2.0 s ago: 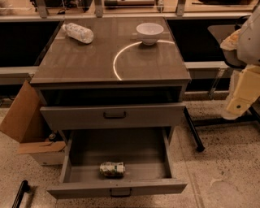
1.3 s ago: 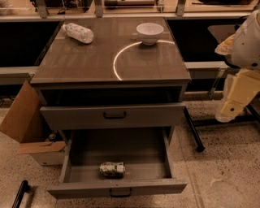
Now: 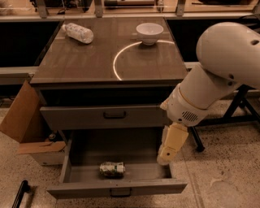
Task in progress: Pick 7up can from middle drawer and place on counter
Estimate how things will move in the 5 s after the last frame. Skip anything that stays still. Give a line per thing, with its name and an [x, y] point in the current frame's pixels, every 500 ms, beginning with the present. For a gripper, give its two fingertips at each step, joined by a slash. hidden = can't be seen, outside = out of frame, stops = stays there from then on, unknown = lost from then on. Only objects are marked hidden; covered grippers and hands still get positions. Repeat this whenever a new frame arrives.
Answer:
robot gripper with yellow fingers: [163, 163]/[160, 157] [157, 167]/[154, 160] [148, 174]/[145, 168] [140, 179]/[138, 173] [140, 179]/[137, 173] [135, 181]/[133, 174] [131, 182]/[130, 175] [128, 183]/[128, 175] [126, 183]/[126, 174] [125, 182]/[124, 172] [125, 180]/[124, 171]

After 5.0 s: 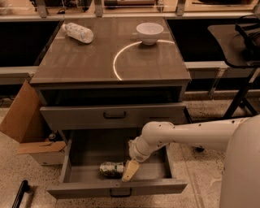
robot gripper with yellow fingers: [125, 180]/[124, 171] [125, 178]/[124, 168] [124, 178]/[123, 168] [121, 178]/[121, 167] [118, 180]/[118, 167] [117, 181]/[117, 168] [117, 181]/[117, 168] [114, 179]/[113, 166] [111, 175]/[113, 163] [112, 175]/[113, 163] [115, 173]/[114, 160]

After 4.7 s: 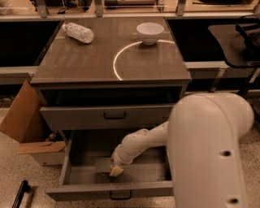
green and silver 7up can: [108, 167] [112, 164] [115, 161] [117, 158] [121, 155] [124, 152] [128, 144] [132, 134] [133, 128] [135, 123] [137, 109]
robot gripper with yellow fingers: [112, 176]/[113, 163] [117, 172]/[115, 158] [120, 169]/[117, 155] [123, 167]/[119, 151] [127, 164]/[122, 147] [129, 161]/[125, 144] [133, 154]/[129, 135] [138, 144]/[133, 124] [140, 138]/[135, 118] [141, 133]/[137, 113] [143, 119]/[140, 99]

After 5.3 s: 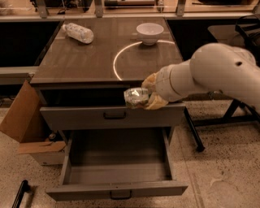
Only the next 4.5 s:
green and silver 7up can: [139, 98] [140, 89] [139, 81] [139, 72] [139, 66] [138, 61] [138, 56] [139, 54] [139, 53] [140, 52]
robot gripper with yellow fingers: [145, 108]/[142, 88] [145, 100]/[143, 80] [144, 91]/[142, 72] [143, 83]/[142, 64] [142, 76]/[142, 58] [141, 71]/[143, 54] [141, 66]/[143, 50] [140, 63]/[143, 48] [139, 61]/[143, 47] [139, 60]/[143, 46]

